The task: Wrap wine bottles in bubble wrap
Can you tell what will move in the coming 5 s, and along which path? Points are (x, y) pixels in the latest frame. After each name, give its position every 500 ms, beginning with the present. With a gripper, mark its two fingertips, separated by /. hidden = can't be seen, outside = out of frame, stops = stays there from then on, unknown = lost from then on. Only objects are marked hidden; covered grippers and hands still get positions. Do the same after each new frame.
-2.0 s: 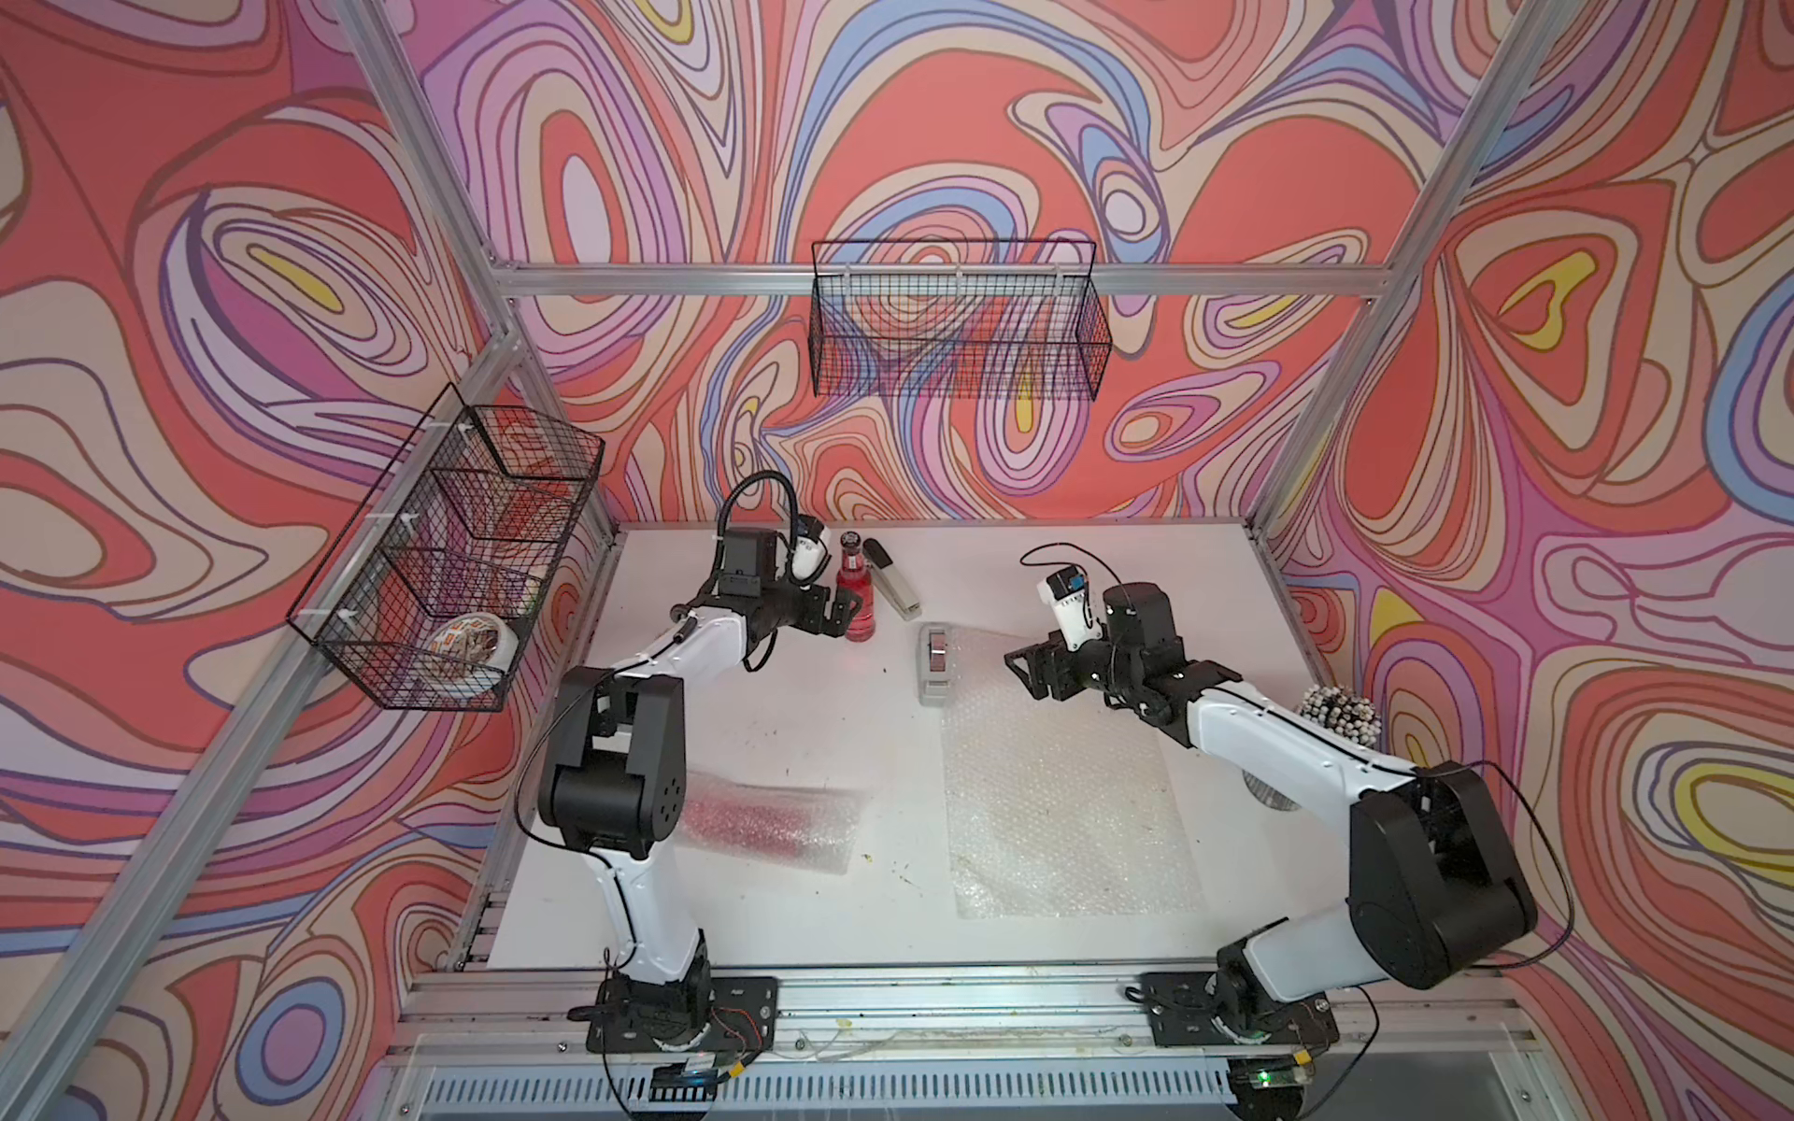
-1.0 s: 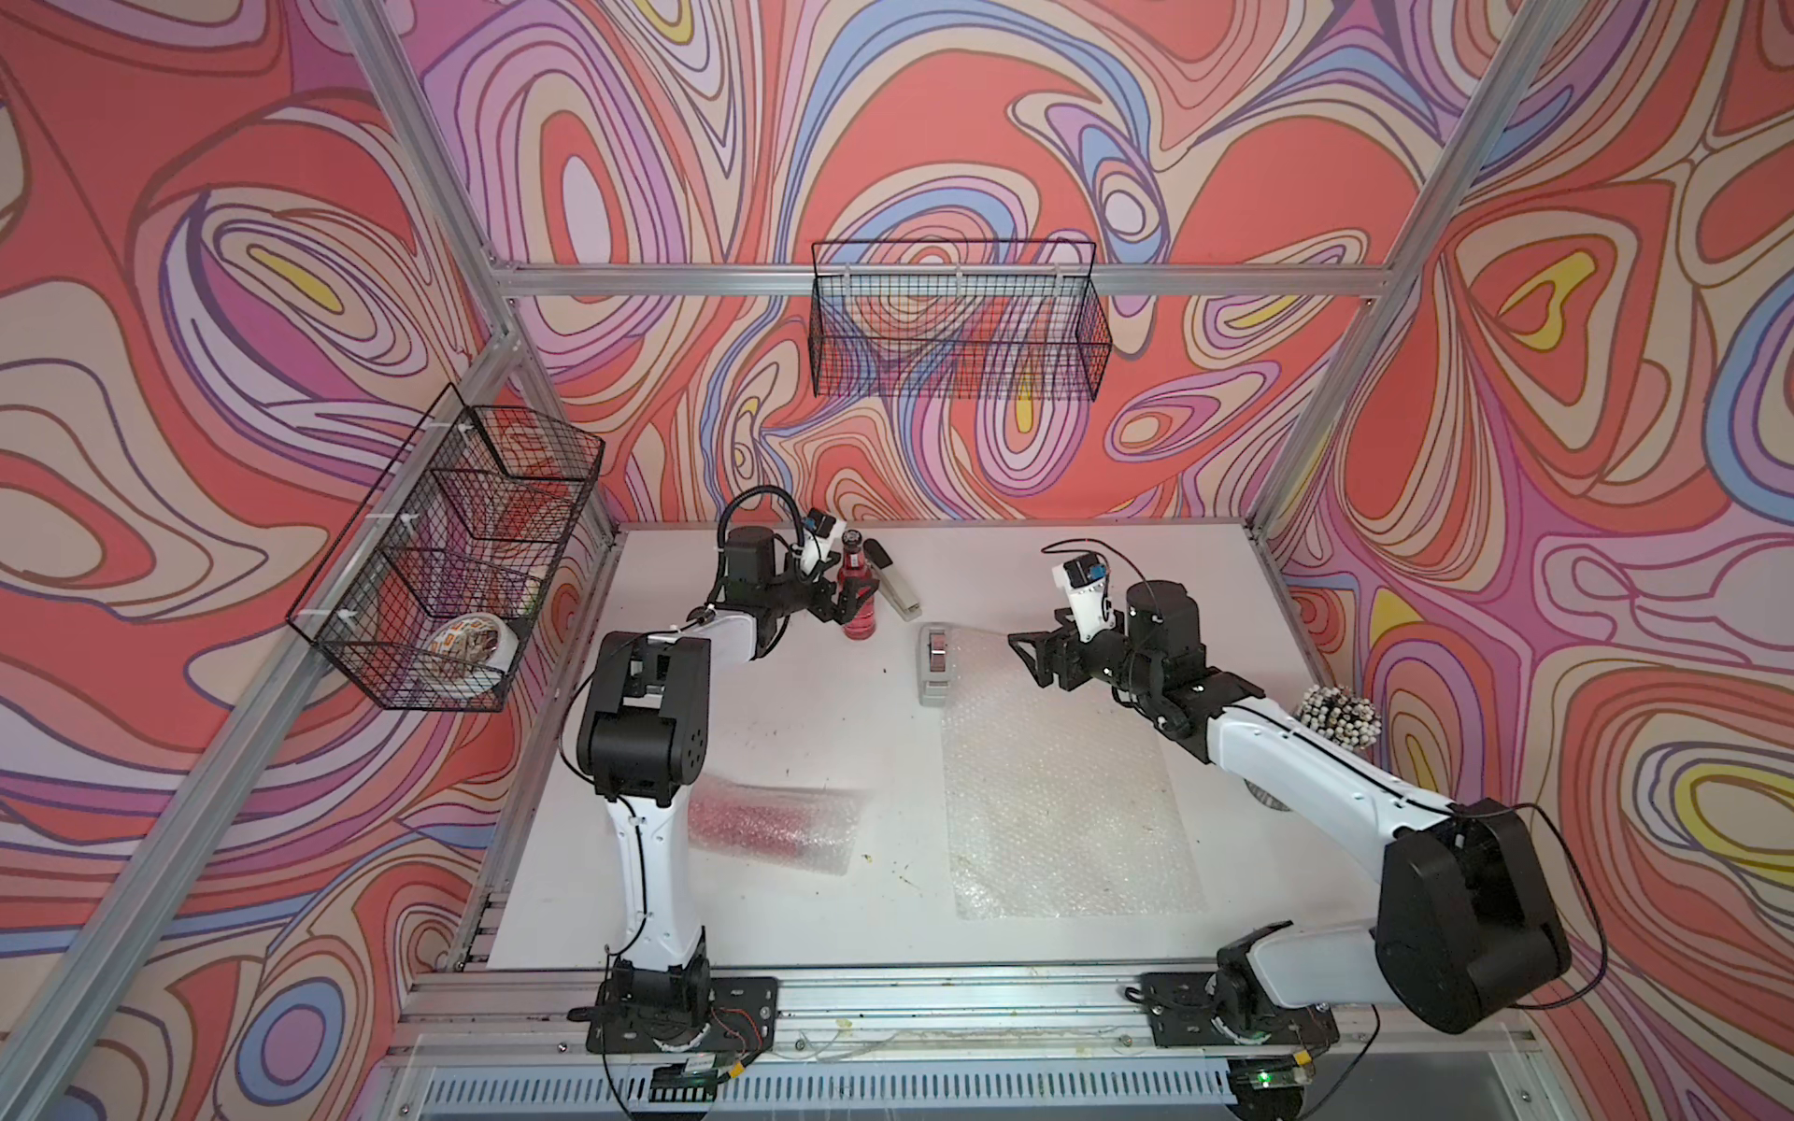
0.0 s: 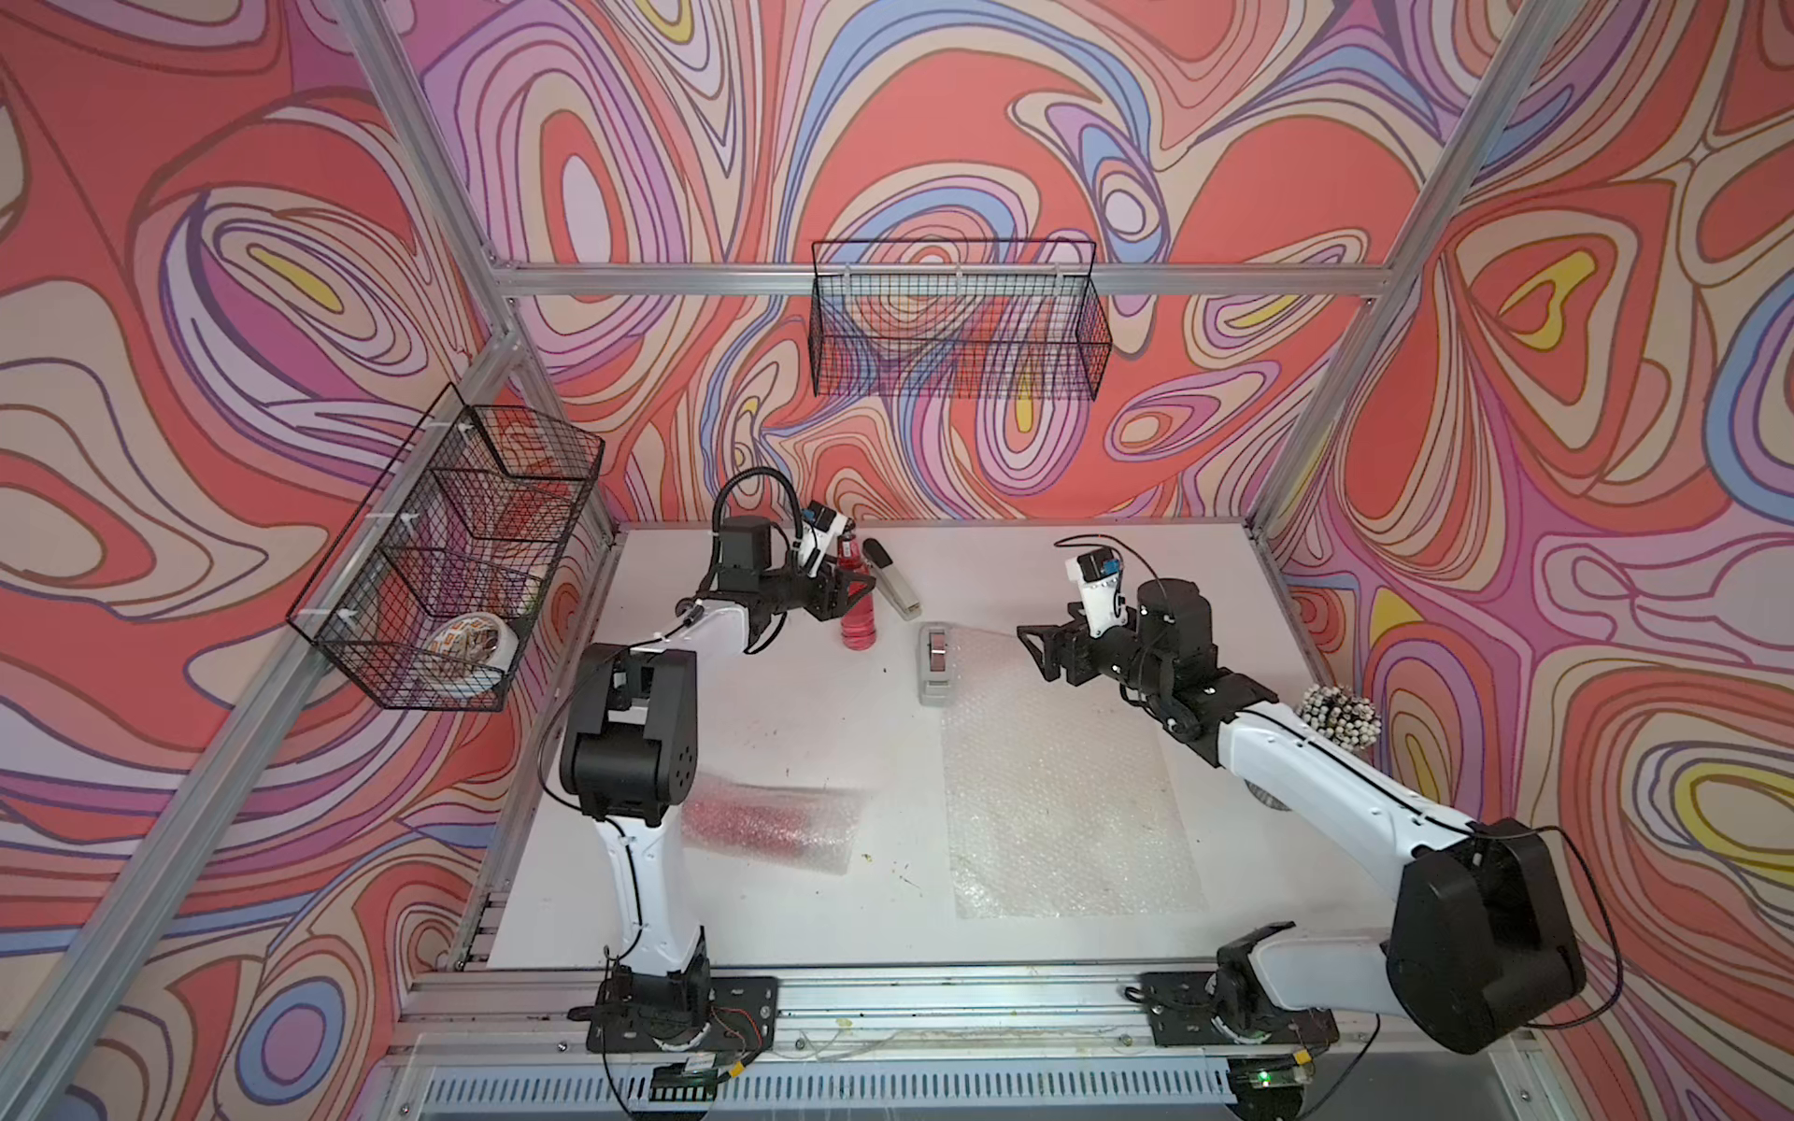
red wine bottle: (855, 597) (922, 675) (961, 765) (998, 773) (1026, 779) (1049, 783) stops
robot's left gripper: (855, 566)/(876, 580) (934, 634)/(954, 663) (981, 734)/(998, 768) (1031, 742)/(1041, 778) (1054, 762)/(1063, 797) (1069, 774)/(1078, 808) (1078, 775)/(1089, 817) (1040, 731)/(1063, 794) (904, 748)/(942, 807) (875, 769)/(923, 811) (886, 783)/(933, 814)
robot's right gripper: (1020, 629)/(1068, 609) (1050, 643)/(1107, 631) (1096, 669)/(1154, 677) (1120, 701)/(1180, 715) (1143, 716)/(1209, 733) (1164, 723)/(1234, 745) (1122, 739)/(1183, 756) (1080, 714)/(1124, 702) (1060, 768)/(1093, 725) (1068, 878)/(1073, 819) (1097, 910)/(1089, 872)

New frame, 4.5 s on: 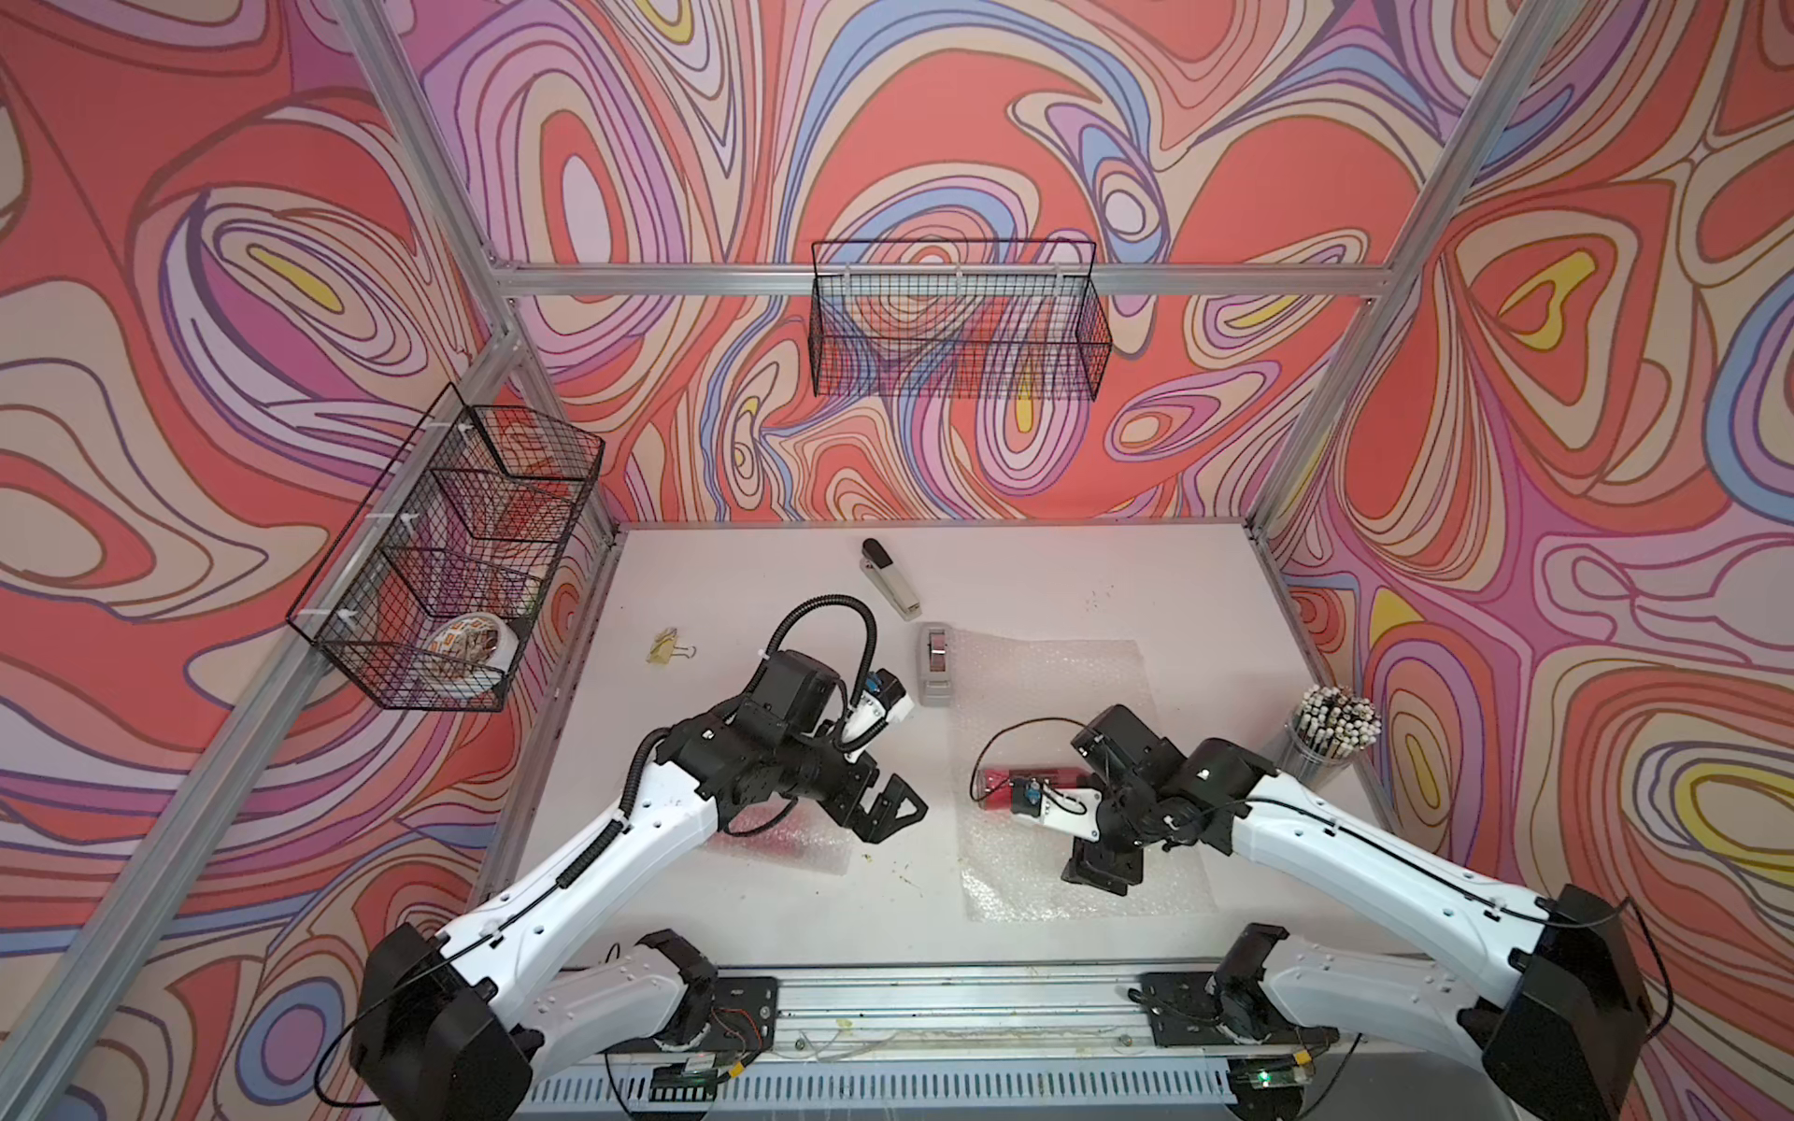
clear bubble wrap sheet: (1071, 776) (1071, 775) (1071, 774) (1070, 769) (1062, 737) stops
robot's left gripper: (875, 769)/(923, 811) (886, 783)/(933, 814) (887, 788)/(933, 817) (887, 788)/(933, 817) (888, 787)/(933, 816) (901, 802)/(936, 830) (965, 819)/(989, 839) (965, 785)/(990, 794) (977, 761)/(995, 767) (990, 757)/(995, 758) (989, 752)/(994, 753)
robot's right gripper: (1068, 878)/(1073, 819) (1097, 910)/(1089, 872) (1097, 923)/(1088, 895) (1081, 890)/(1081, 888) (1058, 781)/(1058, 780) (1052, 748)/(1052, 746) (1049, 746)/(1050, 740) (1053, 748)/(1054, 736) (1049, 743)/(1051, 730) (1047, 745)/(1054, 718) (1044, 797)/(1055, 727)

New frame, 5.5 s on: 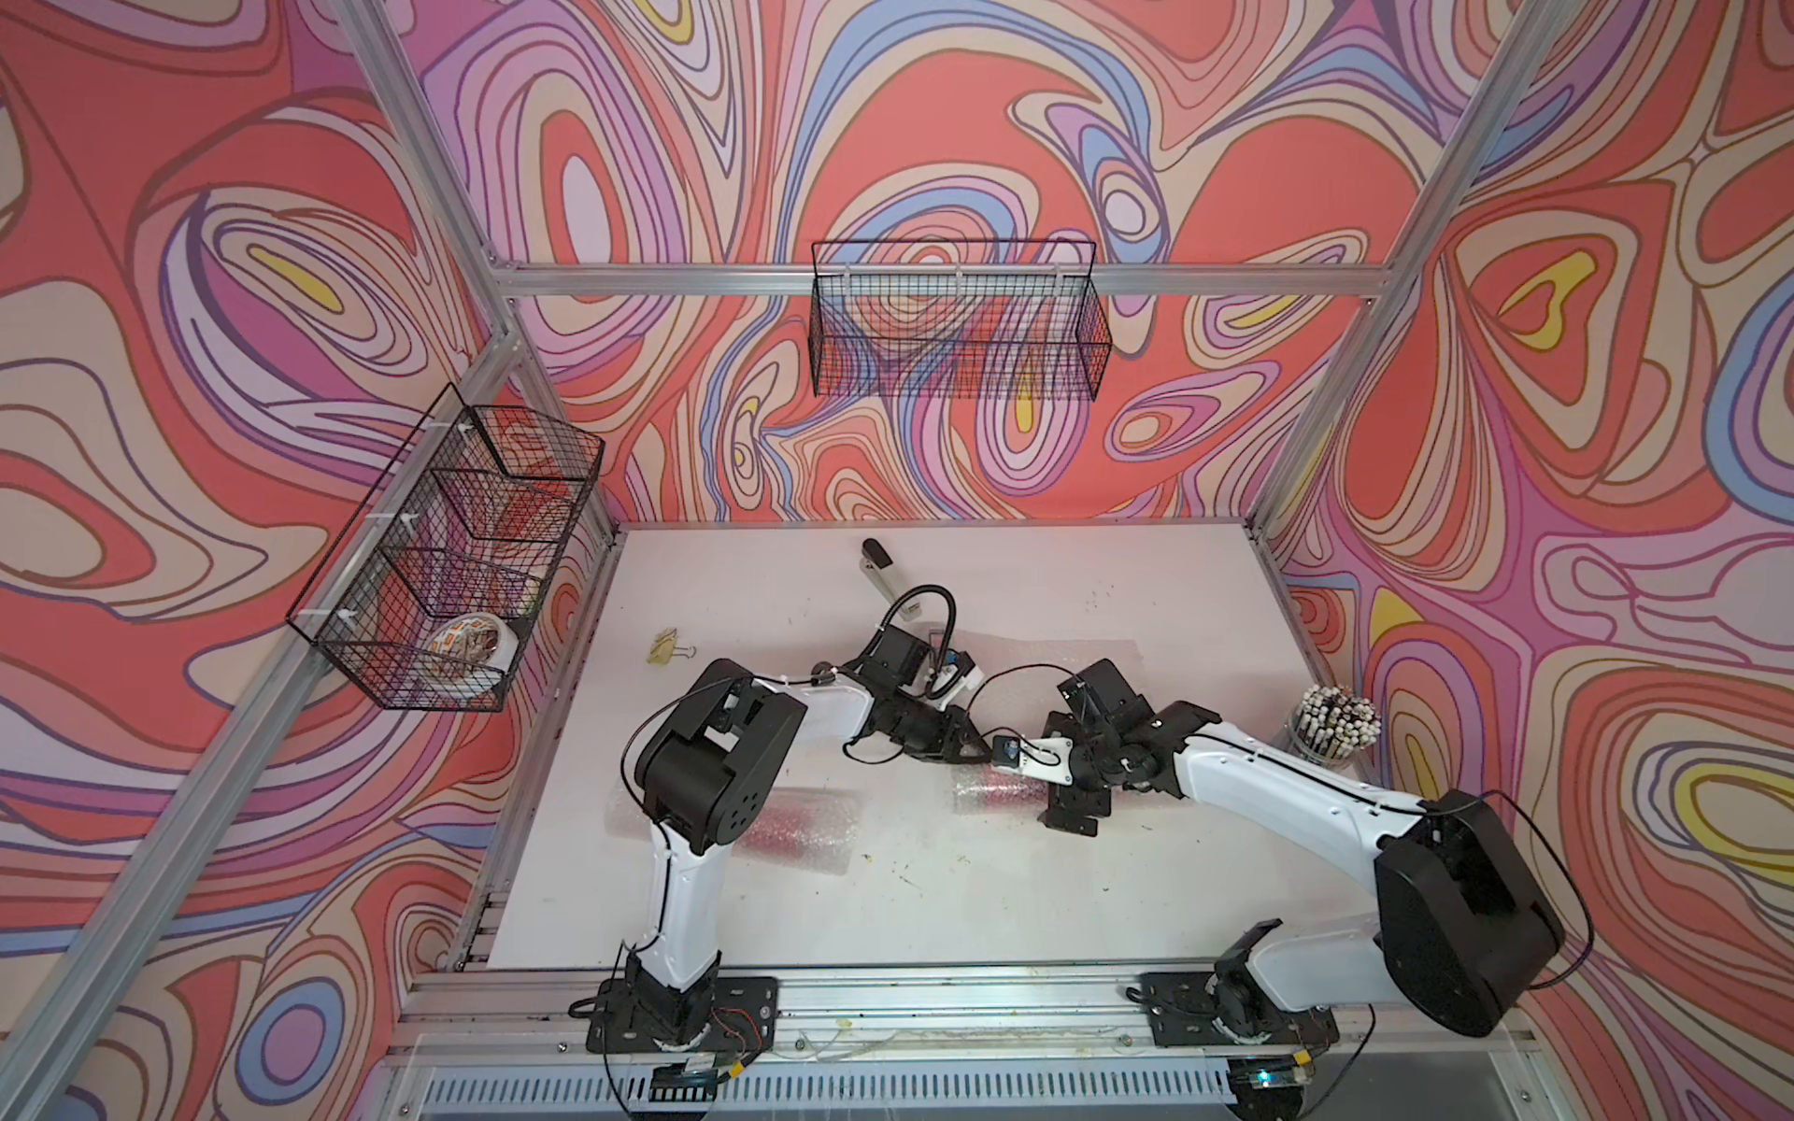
red wine bottle: (1040, 790) (1047, 799) (1048, 809) (1039, 823) (1030, 837) (1026, 844) (1026, 844) (1030, 852) (1040, 851) (1045, 851) (1029, 849)
clear bubble wrap sheet: (1057, 731) (1058, 736) (1055, 747) (1042, 769) (1029, 791) (1023, 802) (1023, 802) (1025, 812) (1036, 813) (1042, 813) (1030, 801)
robot's left gripper: (987, 759)/(992, 759) (979, 761)/(991, 761) (919, 711)/(946, 717) (831, 742)/(858, 769) (883, 828)/(889, 887) (945, 813)/(937, 876) (946, 819)/(936, 876) (951, 820)/(945, 857) (982, 819)/(978, 849) (967, 817)/(964, 852) (948, 820)/(946, 866)
robot's right gripper: (1043, 820)/(1045, 748) (1039, 828)/(1037, 772) (1025, 824)/(1024, 784) (983, 859)/(981, 823) (967, 865)/(967, 837) (967, 866)/(967, 838) (968, 867)/(967, 838) (969, 868)/(969, 831) (1010, 822)/(1022, 762) (1041, 823)/(1056, 758) (1078, 846)/(1092, 771)

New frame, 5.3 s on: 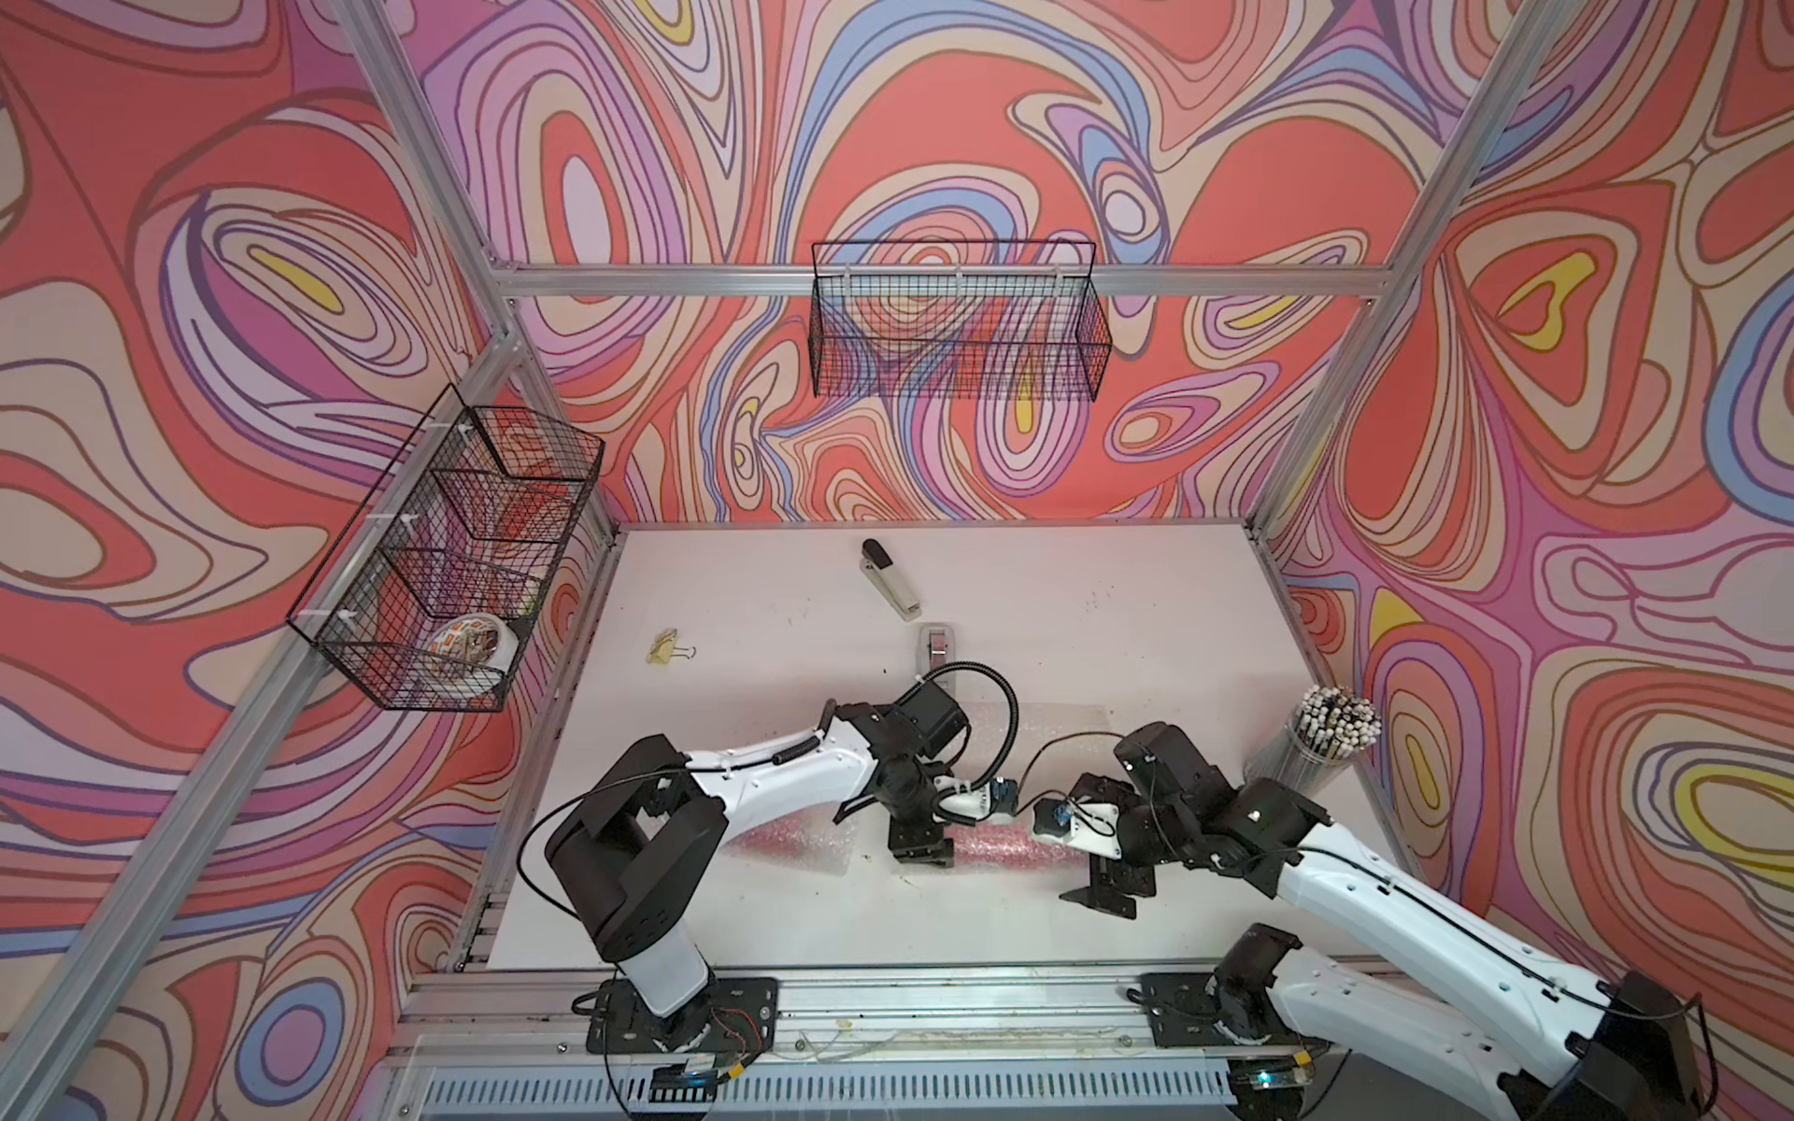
red wine bottle: (1015, 846) (1009, 841) (1005, 844) (995, 854) (984, 865) (975, 872) (975, 872) (975, 872) (979, 867) stops
clear bubble wrap sheet: (1018, 790) (1012, 788) (1007, 790) (995, 798) (984, 812) (981, 824) stops
robot's left gripper: (949, 820)/(949, 865) (948, 821)/(948, 867) (940, 822)/(941, 871) (906, 793)/(913, 848) (845, 770)/(858, 834) (841, 840)/(836, 916) (927, 854)/(917, 930) (941, 833)/(942, 898) (940, 841)/(941, 885) stops
robot's right gripper: (1064, 895)/(1063, 812) (1022, 900)/(1006, 818) (1009, 890)/(995, 824) (995, 878)/(986, 829) (974, 894)/(966, 849) (972, 895)/(966, 857) (971, 890)/(967, 857) (971, 889)/(967, 857) (974, 887)/(971, 846) (1007, 849)/(1011, 795) (1038, 831)/(1048, 771)

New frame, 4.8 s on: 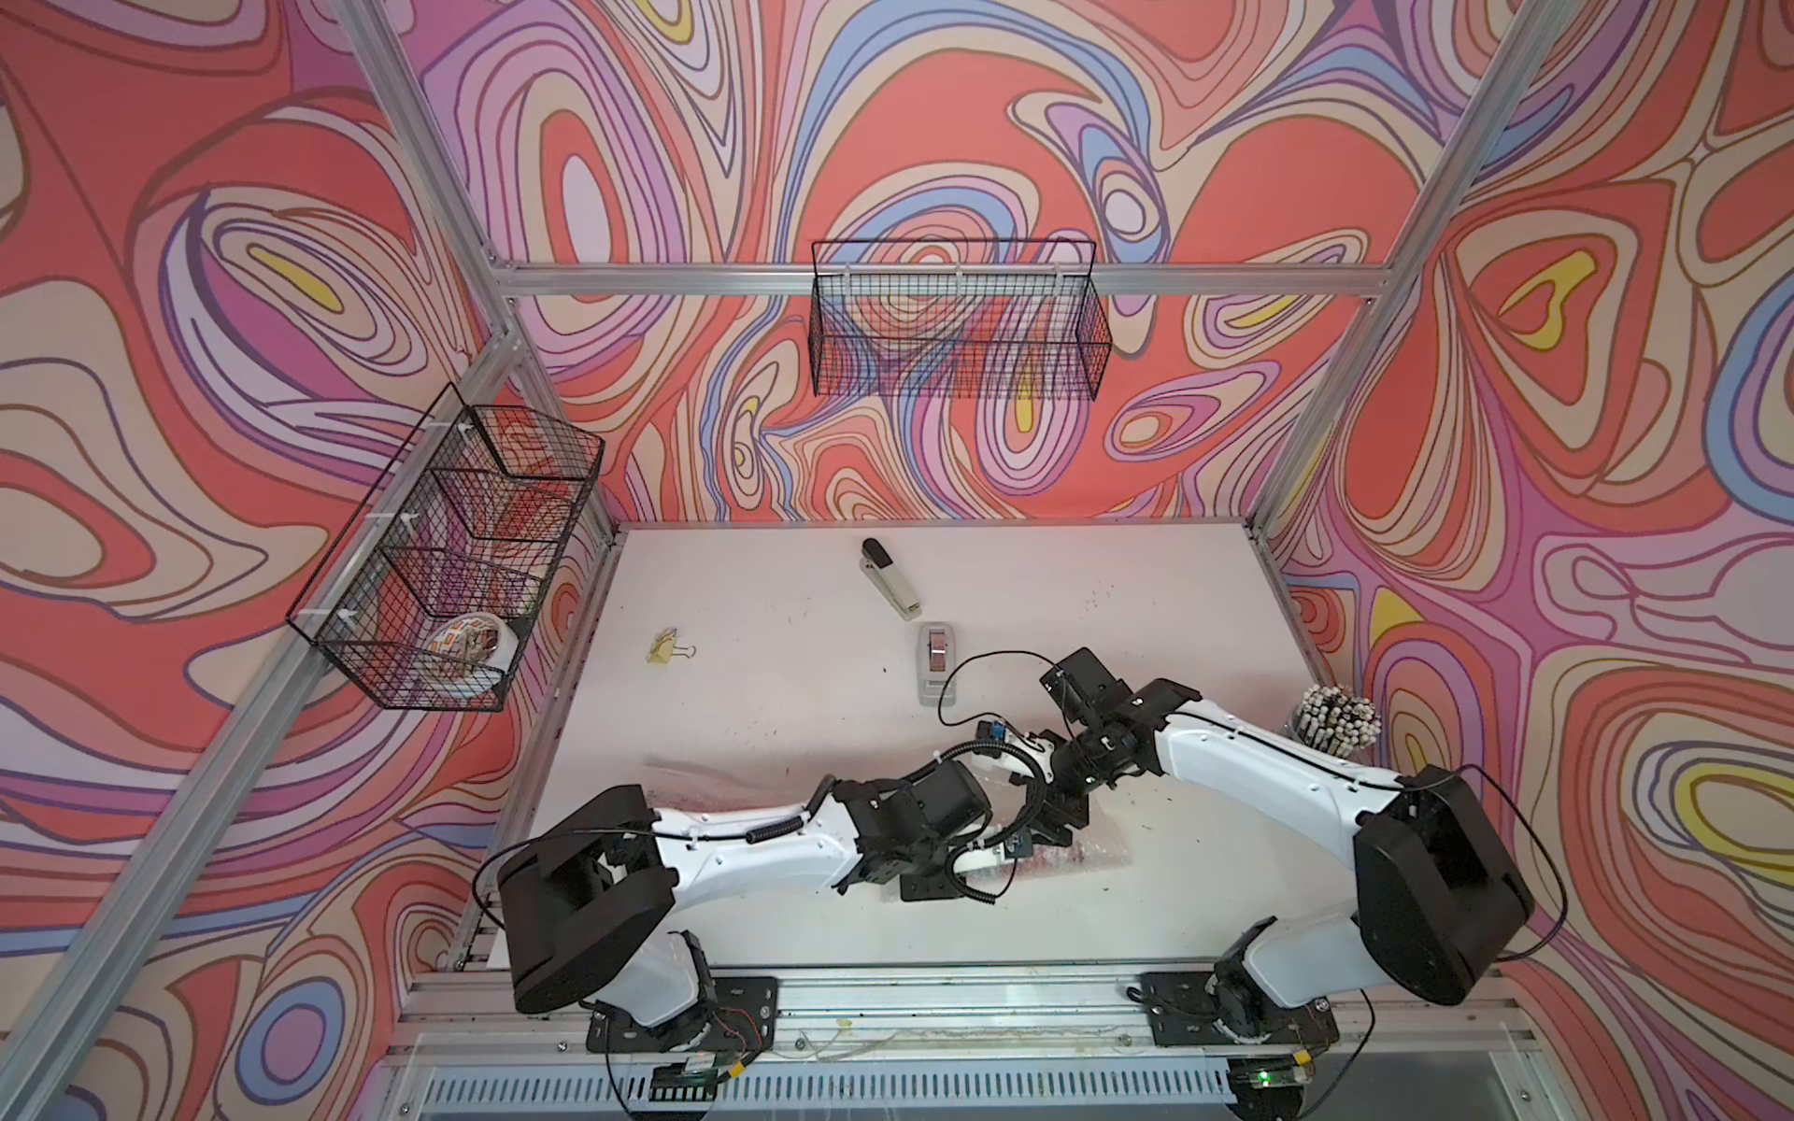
red wine bottle: (987, 858) (984, 858) (964, 849) (961, 846) (955, 844) (953, 844) (972, 839) stops
clear bubble wrap sheet: (992, 827) (984, 827) (967, 813) (964, 809) (958, 807) (959, 813) (975, 817) stops
robot's left gripper: (953, 836)/(956, 881) (940, 840)/(945, 885) (933, 837)/(940, 876) (931, 833)/(939, 869) (920, 822)/(932, 868) (889, 767)/(909, 829) (850, 794)/(870, 862) (904, 812)/(900, 885) (936, 809)/(927, 870) (933, 811)/(928, 850) (929, 810)/(929, 847)
robot's right gripper: (1011, 841)/(1016, 785) (1083, 828)/(1096, 756) (1040, 901)/(1028, 823) (989, 884)/(972, 824) (968, 865)/(959, 822) (966, 877)/(962, 832) (975, 864)/(975, 828) (962, 856)/(964, 832) (963, 854)/(964, 832) (967, 851)/(970, 820) (1022, 784)/(1039, 740)

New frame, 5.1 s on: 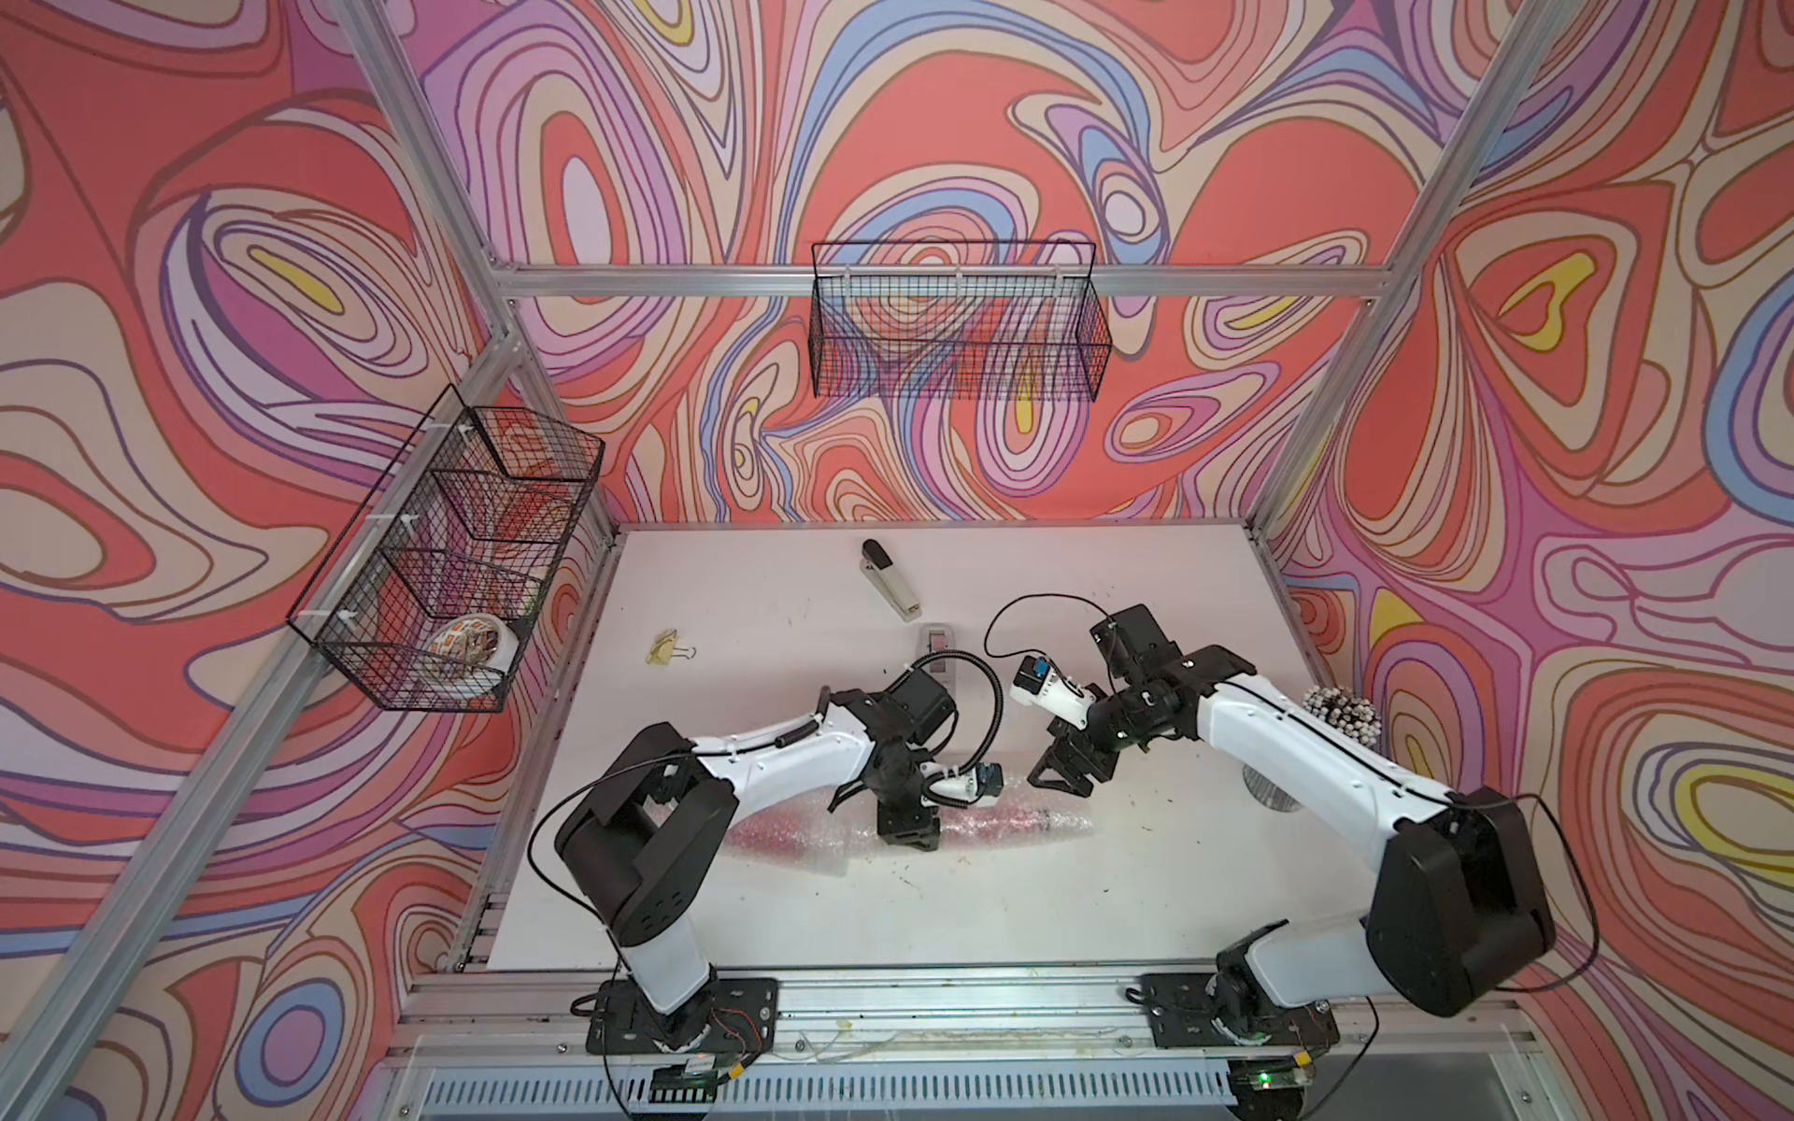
red wine bottle: (981, 827) (987, 835) (978, 863) stops
robot's left gripper: (931, 810)/(933, 846) (944, 825)/(946, 863) (947, 795)/(952, 861) (928, 730)/(960, 795) (903, 666)/(955, 668) (917, 687)/(952, 671) (929, 662)/(951, 648) (934, 667)/(951, 656) (928, 679)/(945, 669) stops
robot's right gripper: (1032, 780)/(1052, 734) (1043, 765)/(1071, 712) (1025, 704)/(1066, 658) (992, 665)/(1034, 643) (964, 642)/(992, 640) (954, 649)/(971, 651) stops

